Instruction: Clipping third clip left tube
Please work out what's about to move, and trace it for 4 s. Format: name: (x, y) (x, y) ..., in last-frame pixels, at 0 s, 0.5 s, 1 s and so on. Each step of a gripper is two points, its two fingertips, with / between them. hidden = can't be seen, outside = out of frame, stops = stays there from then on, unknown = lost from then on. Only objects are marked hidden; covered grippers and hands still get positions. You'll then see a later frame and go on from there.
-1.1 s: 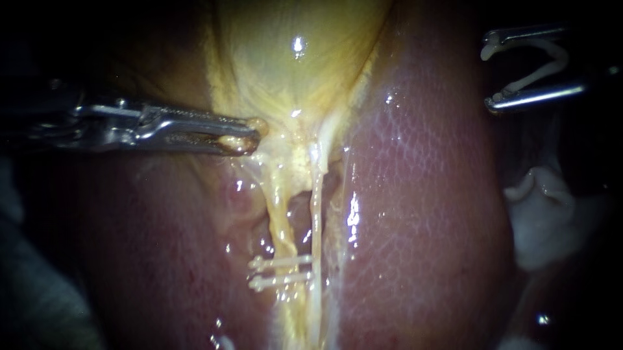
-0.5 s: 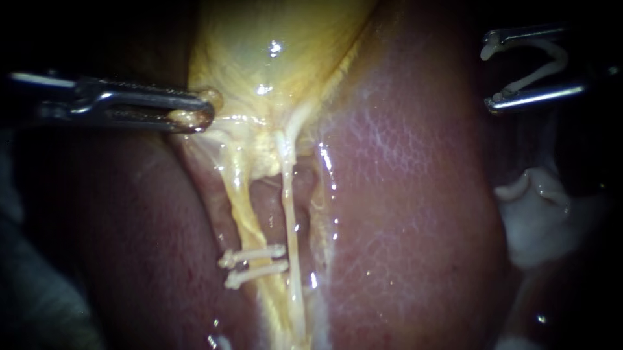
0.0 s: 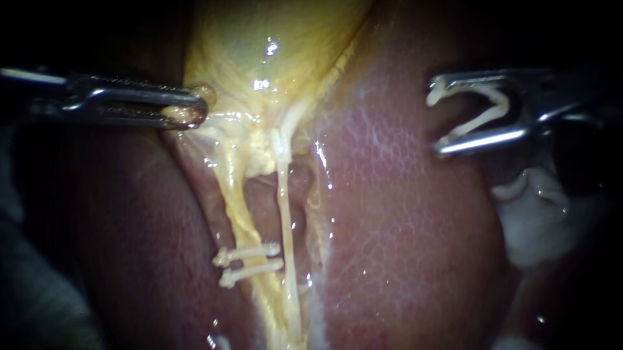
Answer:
white surgical clip: (469, 109) (361, 179) (291, 211) (284, 213) (271, 213) (246, 219) (238, 214) (235, 203) (232, 193)
right gripper: (429, 84)/(433, 150) (320, 156)/(328, 218) (257, 188)/(257, 242) (253, 193)/(251, 242) (240, 195)/(238, 239) (214, 204)/(213, 243) (203, 202)/(204, 238) (198, 196)/(198, 220) (193, 191)/(191, 203)

